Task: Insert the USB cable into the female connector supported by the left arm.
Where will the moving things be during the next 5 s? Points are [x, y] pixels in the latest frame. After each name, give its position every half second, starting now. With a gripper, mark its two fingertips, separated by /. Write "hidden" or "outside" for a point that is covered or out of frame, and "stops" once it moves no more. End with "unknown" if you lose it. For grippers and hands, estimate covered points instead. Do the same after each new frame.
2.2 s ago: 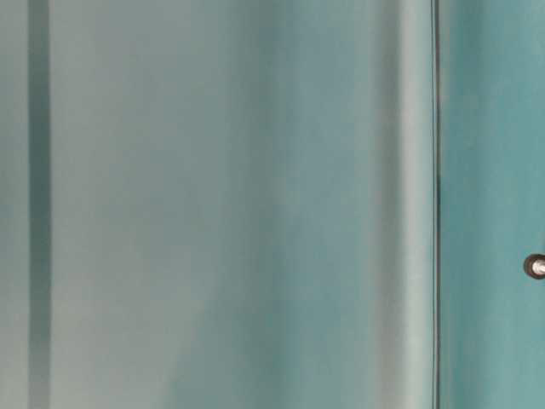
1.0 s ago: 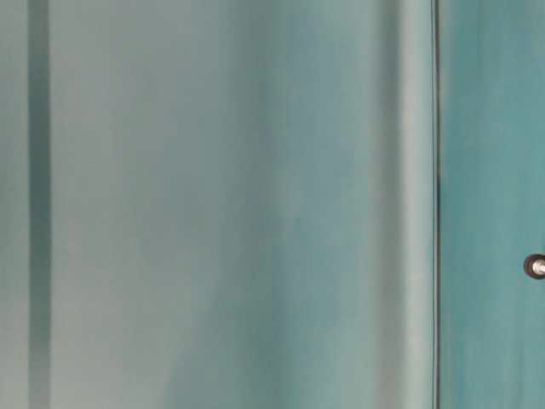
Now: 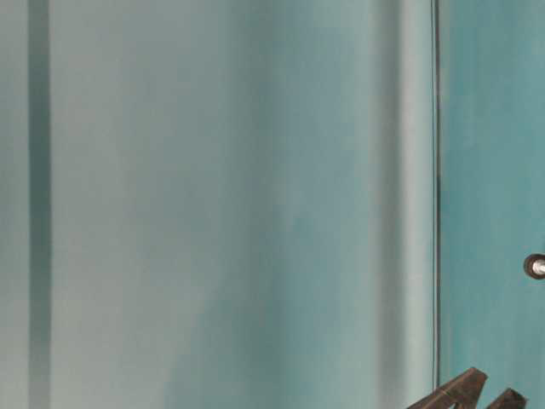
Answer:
left gripper: [480, 371]/[519, 394] [511, 373]/[543, 402] [520, 377]/[543, 406] [529, 382]/[543, 407] [535, 388]/[543, 407] [537, 389]/[543, 407] [537, 389]/[543, 407] [537, 387]/[543, 407] [536, 386]/[543, 407] [535, 384]/[543, 407] [543, 365]/[543, 380]

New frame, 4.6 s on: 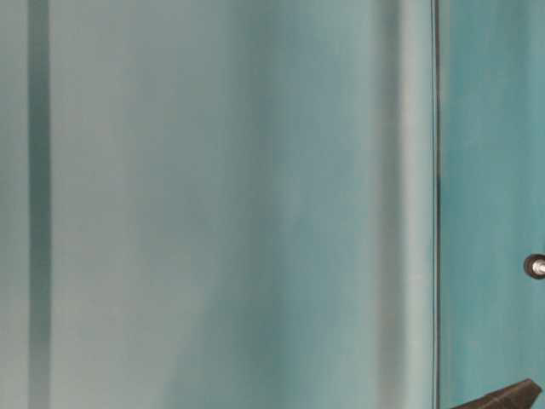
USB cable plug: hidden [533, 29] [540, 63] [543, 123] hidden hidden hidden hidden hidden hidden hidden
left gripper: [536, 384]/[543, 407] [543, 362]/[543, 376] [543, 347]/[543, 358] [543, 338]/[543, 348] [543, 328]/[543, 338] [543, 320]/[543, 331] [543, 317]/[543, 327] [543, 313]/[543, 323] [543, 311]/[543, 322] stops
right gripper: outside [530, 21]/[540, 12] [540, 77]/[543, 66] [543, 141]/[543, 128] [543, 180]/[543, 165] [543, 197]/[543, 180] [543, 210]/[543, 192] [543, 217]/[543, 199] [543, 225]/[543, 206] [543, 233]/[543, 214] [543, 239]/[543, 219]

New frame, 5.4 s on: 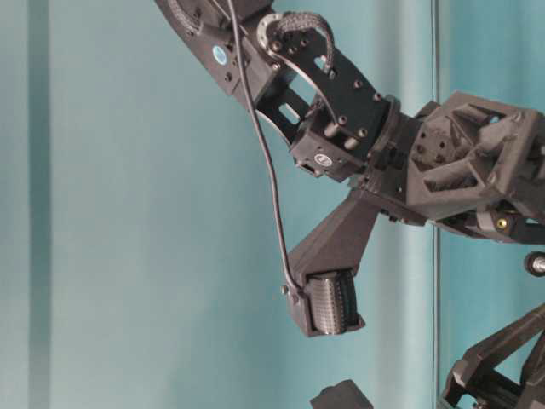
left gripper: [543, 307]/[543, 317] [543, 304]/[543, 314] [543, 302]/[543, 313] [543, 302]/[543, 313] [543, 302]/[543, 313] [543, 343]/[543, 355] [526, 390]/[541, 399] outside outside outside outside
right gripper: [543, 239]/[543, 220] [543, 239]/[543, 220] [543, 243]/[543, 223] [543, 245]/[543, 224] [543, 248]/[543, 226] [543, 183]/[543, 164] [500, 100]/[535, 86] [409, 54]/[437, 43] outside outside outside

